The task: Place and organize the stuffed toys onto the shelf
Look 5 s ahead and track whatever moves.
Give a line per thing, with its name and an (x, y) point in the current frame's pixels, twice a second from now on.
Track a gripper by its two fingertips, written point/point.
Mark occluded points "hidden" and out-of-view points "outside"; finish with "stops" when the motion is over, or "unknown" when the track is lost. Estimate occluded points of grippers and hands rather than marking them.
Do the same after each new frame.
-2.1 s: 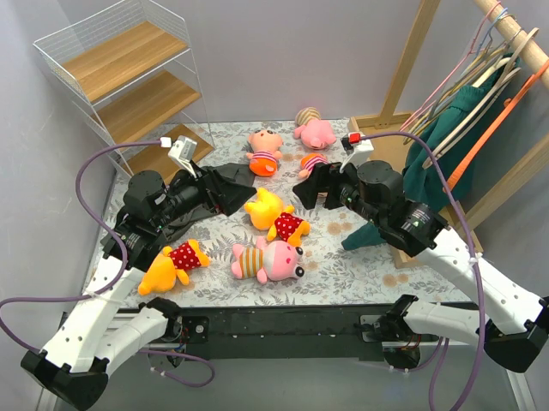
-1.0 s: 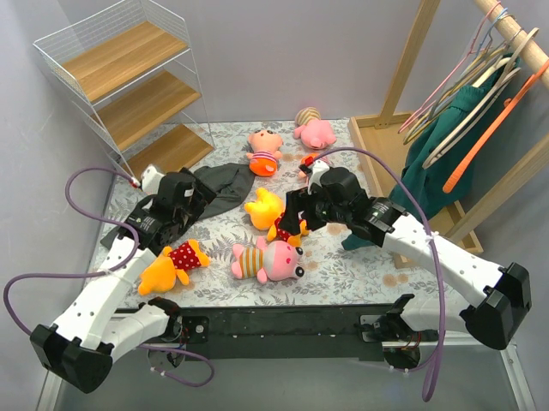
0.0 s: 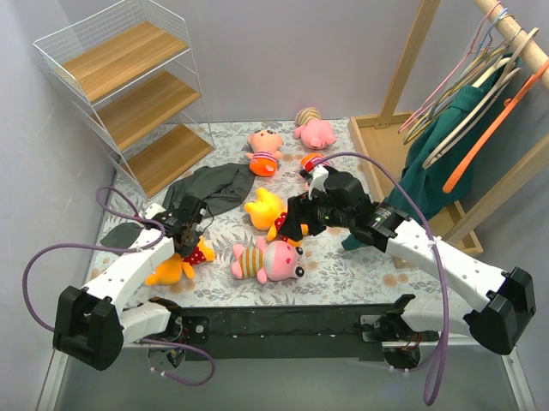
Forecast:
yellow plush in red dotted shirt: (178, 261) (201, 213) (224, 170) (239, 163) (253, 177) (272, 213) (273, 221) (271, 219) (269, 219) (239, 170) (174, 62)
robot's left gripper: (187, 246)/(188, 244) (195, 204)/(196, 203) (217, 160)/(217, 159) (227, 158)/(227, 156) (227, 168)/(245, 152) (234, 165)/(250, 189) (258, 175)/(260, 205) (263, 188)/(263, 214) (267, 201)/(267, 204) (244, 157)/(245, 159) (186, 44)/(188, 46)
robot's right gripper: (278, 231)/(297, 221) (268, 224)/(283, 213) (250, 201)/(265, 183) (231, 185)/(247, 168) (255, 191)/(255, 191) (281, 221)/(281, 221) (281, 228)/(281, 228) (278, 226)/(278, 226) (279, 229)/(279, 229) (280, 217)/(285, 192) (284, 204)/(296, 180)

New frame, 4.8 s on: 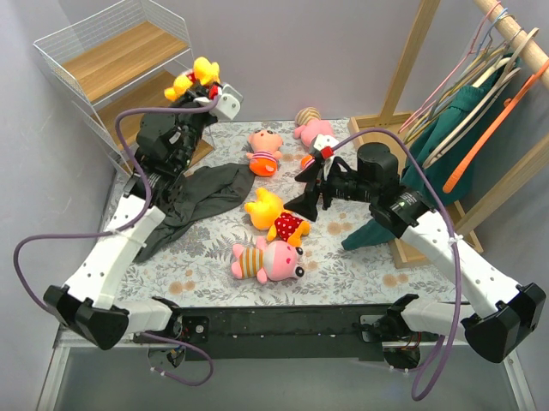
yellow plush in red dotted shirt: (190, 87) (148, 23) (143, 31) stops
yellow plush in red dotted shirt: (276, 218) (276, 218) (276, 218) (276, 218) (276, 218) (276, 218) (276, 218) (276, 218) (276, 217) (270, 211) (262, 169)
robot's left gripper: (199, 81)/(201, 83) (155, 22)/(157, 24) (157, 34)/(159, 36) (159, 38)/(163, 40) (156, 35)/(166, 40) (152, 27)/(178, 40) (181, 30)/(217, 50) (187, 74)/(228, 88) (211, 166)/(239, 175) (214, 186)/(240, 194) (210, 173)/(238, 187)
robot's right gripper: (284, 204)/(294, 179) (286, 204)/(298, 180) (288, 204)/(301, 181) (290, 207)/(302, 182) (291, 208)/(303, 184) (291, 207)/(303, 182) (292, 203)/(306, 181) (299, 211)/(315, 197) (281, 223)/(296, 212) (270, 221)/(281, 213) (267, 166)/(267, 166)

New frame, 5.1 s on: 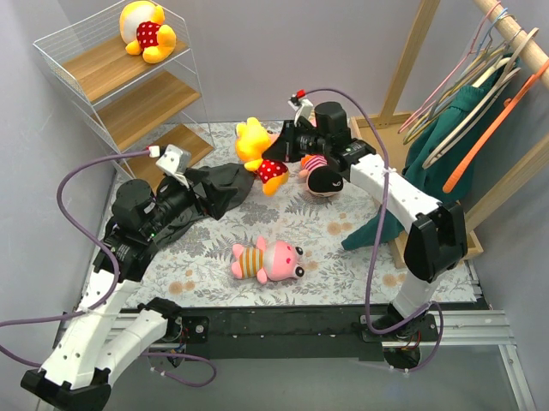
yellow plush in red dotted shirt: (260, 155) (251, 134) (253, 128) (250, 128) (253, 128) (249, 135) (214, 105) (170, 66) (122, 49) (98, 48) (94, 56)
robot's left gripper: (209, 172)/(237, 187) (214, 163)/(239, 183) (231, 157)/(248, 178) (239, 151)/(255, 173) (254, 153)/(265, 168) (260, 149)/(261, 151) (221, 118)/(223, 120) (193, 84)/(195, 86) (137, 67)/(139, 69) (123, 62)/(125, 63) (114, 65)/(118, 69)
robot's right gripper: (263, 155)/(263, 155) (256, 134)/(256, 134) (257, 130)/(257, 130) (255, 131)/(255, 131) (256, 132)/(256, 132) (264, 140)/(256, 153) (266, 162)/(259, 180) (272, 184)/(266, 193) (275, 200)/(275, 202) (278, 206)/(280, 206) (283, 209)/(286, 205)

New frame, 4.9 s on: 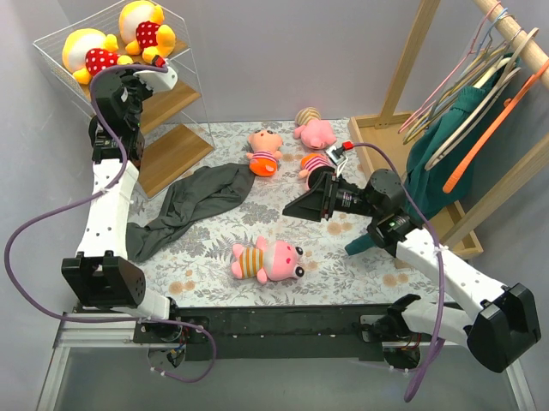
pink plush with striped shirt: (268, 260) (268, 260) (268, 260) (268, 260) (268, 260) (273, 257) (278, 242) (274, 240) (272, 237) (272, 234) (261, 222)
robot's left gripper: (115, 67)/(117, 69) (106, 57)/(127, 75) (133, 52)/(165, 79) (169, 65)/(208, 91) (210, 160)/(233, 168) (214, 181)/(237, 189) (239, 200)/(254, 216) (246, 209)/(251, 231) (255, 231)/(252, 250) (260, 248)/(259, 252) (257, 235)/(256, 237)
robot's right gripper: (283, 209)/(285, 206) (284, 206)/(288, 202) (285, 199)/(296, 195) (280, 219)/(298, 213) (272, 246)/(292, 240) (281, 257)/(291, 252) (293, 233)/(293, 233) (288, 230)/(288, 230) (284, 226)/(284, 226) (283, 226)/(283, 226) (279, 211)/(289, 202)

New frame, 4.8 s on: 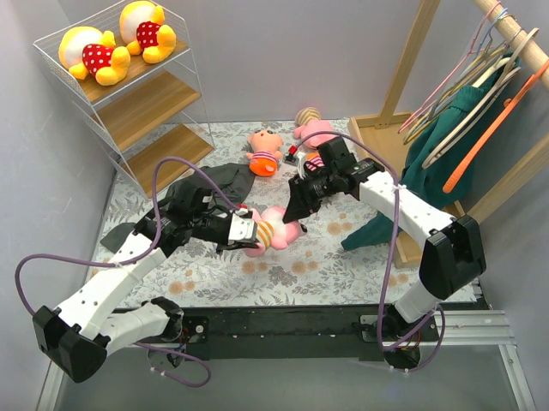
pink plush with striped shirt: (272, 229) (246, 210) (220, 167) (184, 116) (159, 100) (156, 104) (158, 95) (163, 86) stops
robot's left gripper: (259, 244)/(259, 246) (248, 214)/(248, 216) (228, 151)/(230, 153) (193, 91)/(195, 93) (174, 92)/(175, 94) (183, 109)/(184, 110) (187, 89)/(188, 91) (188, 84)/(189, 86) (182, 69)/(199, 88) (205, 87)/(227, 111) (224, 119)/(254, 145)
robot's right gripper: (282, 220)/(285, 217) (282, 191)/(297, 179) (287, 187)/(304, 176) (288, 187)/(305, 176) (288, 187)/(305, 176) (287, 185)/(304, 174) (287, 187)/(304, 175) (286, 188)/(303, 176) (286, 189)/(303, 177) (292, 192)/(311, 181) (303, 193)/(326, 185)

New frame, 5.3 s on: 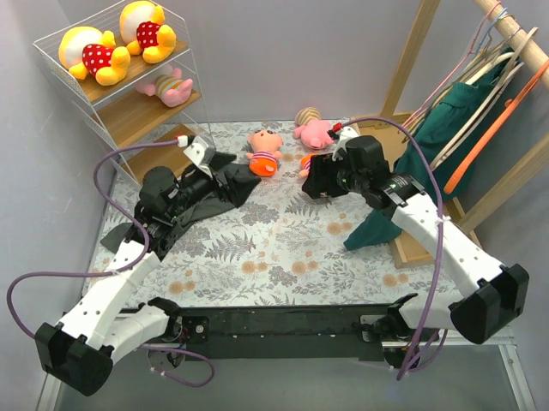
pink plush with striped shirt: (314, 129) (314, 129) (314, 129) (314, 129) (314, 129) (314, 129) (320, 124) (303, 131) (276, 159) (273, 229) (269, 247)
dark green garment: (436, 154) (426, 137) (433, 143) stops
robot's left gripper: (236, 156)/(261, 177) (234, 201)/(255, 217) (217, 193)/(243, 206) (212, 190)/(239, 203) (209, 189)/(237, 201) (209, 189)/(237, 201) (209, 189)/(237, 201) (209, 190)/(237, 202) (209, 191)/(238, 202) (211, 192)/(239, 203) (214, 195)/(241, 205)
robot's right gripper: (303, 187)/(326, 182) (283, 171)/(302, 169) (259, 175)/(279, 176) (279, 145)/(297, 139) (297, 149)/(312, 137) (303, 140)/(316, 127) (319, 128)/(319, 128) (312, 97)/(312, 97) (289, 170)/(289, 170) (290, 236)/(290, 236) (280, 232)/(289, 228)

